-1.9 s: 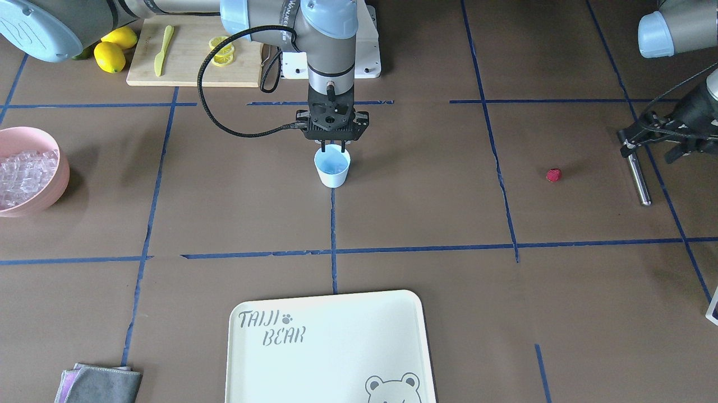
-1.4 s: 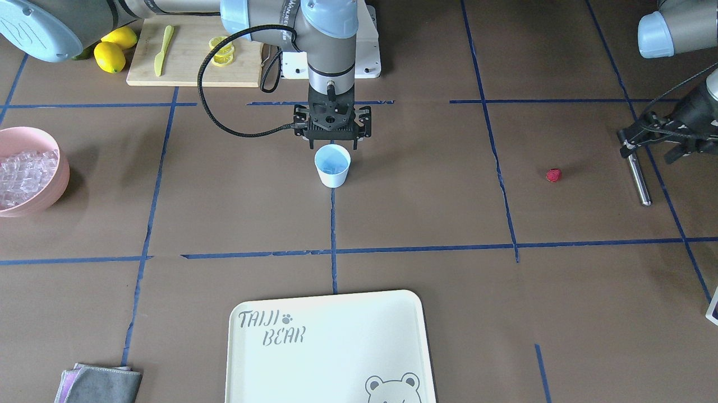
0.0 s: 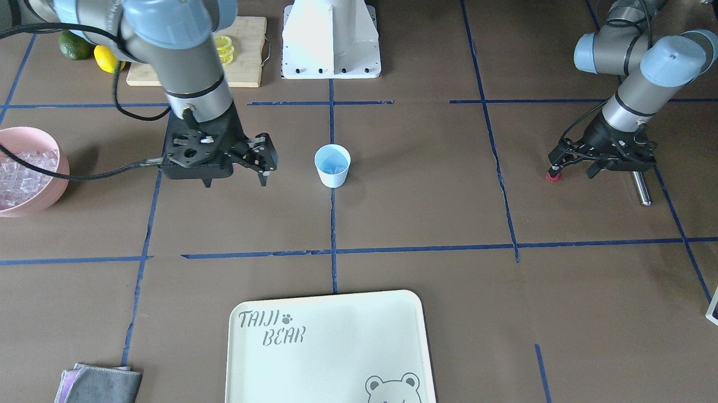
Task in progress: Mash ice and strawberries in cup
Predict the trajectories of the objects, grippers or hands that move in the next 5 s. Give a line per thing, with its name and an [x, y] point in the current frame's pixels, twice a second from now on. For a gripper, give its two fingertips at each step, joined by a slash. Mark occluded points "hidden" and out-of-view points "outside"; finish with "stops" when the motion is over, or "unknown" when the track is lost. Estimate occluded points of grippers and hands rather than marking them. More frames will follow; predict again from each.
red strawberry: [553, 175] [553, 175] [553, 175] [553, 175] [553, 175] [519, 165] [459, 149] [390, 149] [346, 149] [330, 157] [328, 169]
robot's left gripper: [586, 176]/[551, 175] [579, 179]/[545, 178] [573, 177]/[539, 176] [569, 177]/[538, 176] [558, 178]/[547, 178] [547, 166]/[536, 165] [475, 153]/[462, 153] [366, 157]/[353, 158] [341, 153]/[328, 154] [342, 157]/[328, 158] [354, 157]/[317, 157]
robot's right gripper: [265, 184]/[214, 184] [207, 180]/[152, 184] [196, 176]/[140, 180] [189, 178]/[134, 182] [176, 181]/[120, 184] [93, 187]/[33, 194] outside outside stops

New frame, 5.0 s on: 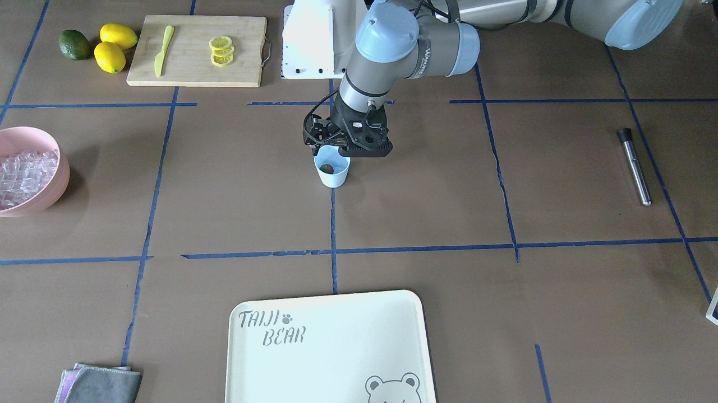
robot's left gripper: [353, 157]/[317, 157] [365, 160]/[324, 160] [425, 165]/[384, 163] [516, 167]/[473, 164] [627, 159]/[582, 155] [671, 154]/[629, 151] [671, 171]/[636, 172] [664, 180]/[630, 182] [660, 183]/[627, 185] [655, 183]/[623, 185] [644, 184]/[626, 185]

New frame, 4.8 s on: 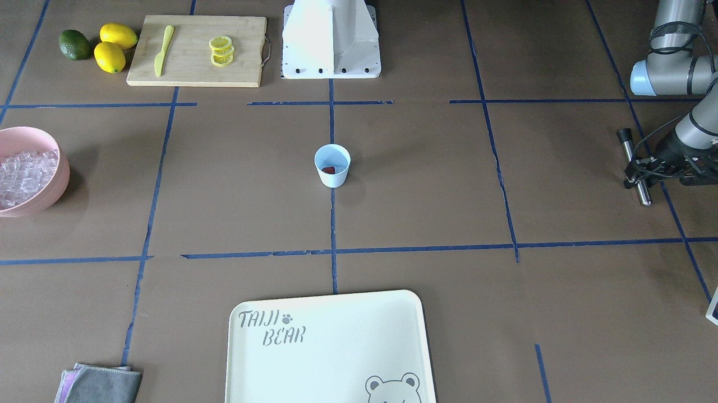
steel muddler with black tip: [635, 167] [630, 164] [602, 158] [559, 150] [516, 140] [481, 120] [447, 108] [415, 107] [381, 120] [346, 134] [340, 137]
robot's left gripper: [649, 184]/[624, 185] [637, 183]/[626, 183] [621, 183]/[609, 182] [597, 186]/[582, 181] [522, 159]/[505, 154] [484, 122]/[468, 116] [434, 115]/[418, 108] [400, 113]/[385, 105] [363, 130]/[349, 121] [343, 140]/[330, 132] [342, 147]/[329, 139]

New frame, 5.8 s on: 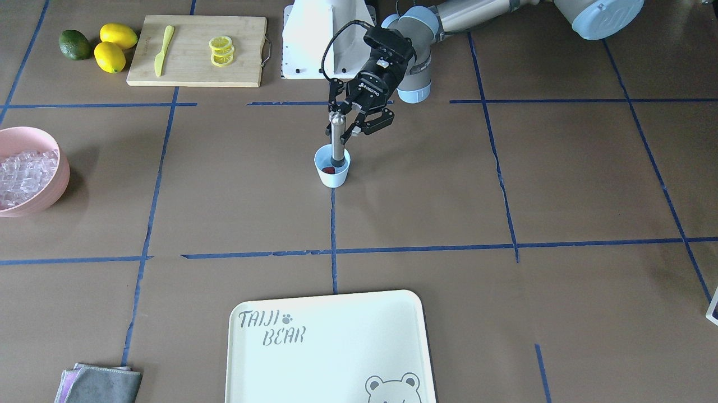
steel muddler with black tip: [338, 140] [335, 141] [333, 143] [332, 146] [331, 143] [328, 137] [358, 144] [400, 156] [442, 169] [514, 176] [584, 178]
robot's left gripper: [339, 147]/[326, 139] [337, 147]/[325, 140] [332, 149]/[320, 142] [333, 151]/[321, 144] [332, 150]/[320, 144] [329, 142]/[317, 135] [340, 117]/[326, 108] [373, 139]/[360, 128] [441, 184]/[428, 174] [524, 208]/[513, 202] [596, 200]/[586, 198]

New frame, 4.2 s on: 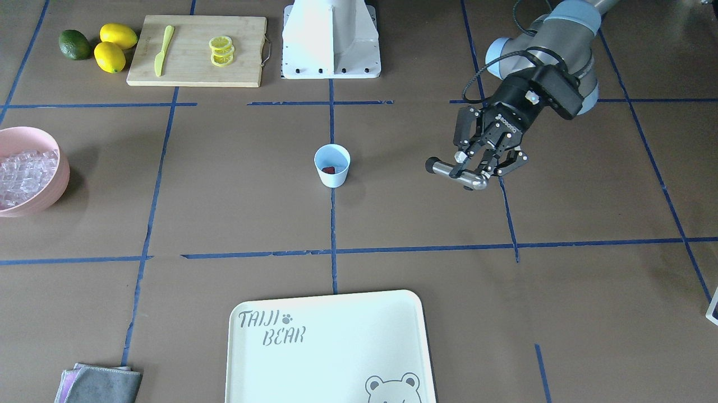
steel muddler with black tip: [455, 172] [541, 178] [594, 176] [626, 169] [653, 164] [646, 167] [640, 170] stops
robot's left gripper: [461, 193]/[448, 183] [553, 211]/[542, 206] [612, 194]/[603, 193] [645, 191]/[636, 190] [662, 183]/[652, 183] [662, 185]/[652, 185] [654, 184]/[643, 184] [672, 181]/[641, 179] [666, 176]/[633, 171] [705, 168]/[667, 161] outside

